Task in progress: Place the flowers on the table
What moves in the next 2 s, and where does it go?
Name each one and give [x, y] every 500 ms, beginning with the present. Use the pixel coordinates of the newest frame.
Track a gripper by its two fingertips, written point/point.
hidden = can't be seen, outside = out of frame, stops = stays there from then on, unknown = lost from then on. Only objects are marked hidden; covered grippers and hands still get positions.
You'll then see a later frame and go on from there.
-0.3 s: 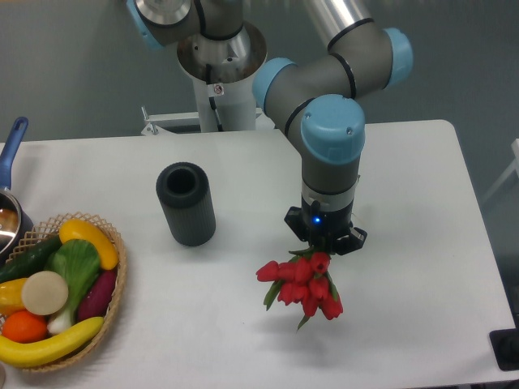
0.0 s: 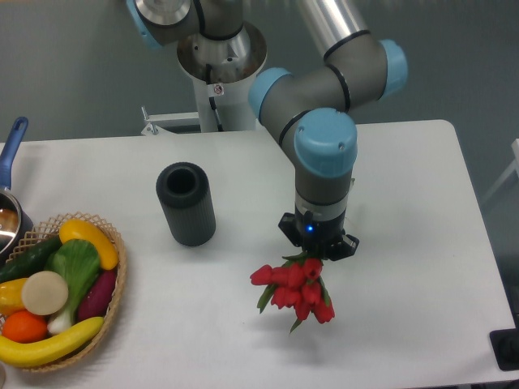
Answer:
bunch of red tulips: [307, 268] [292, 280] [280, 291] [277, 298] [277, 298]
gripper: [316, 259]/[316, 258] [307, 269]/[304, 268] [300, 285]/[281, 276] [316, 281]/[274, 262] [331, 260]/[288, 242]

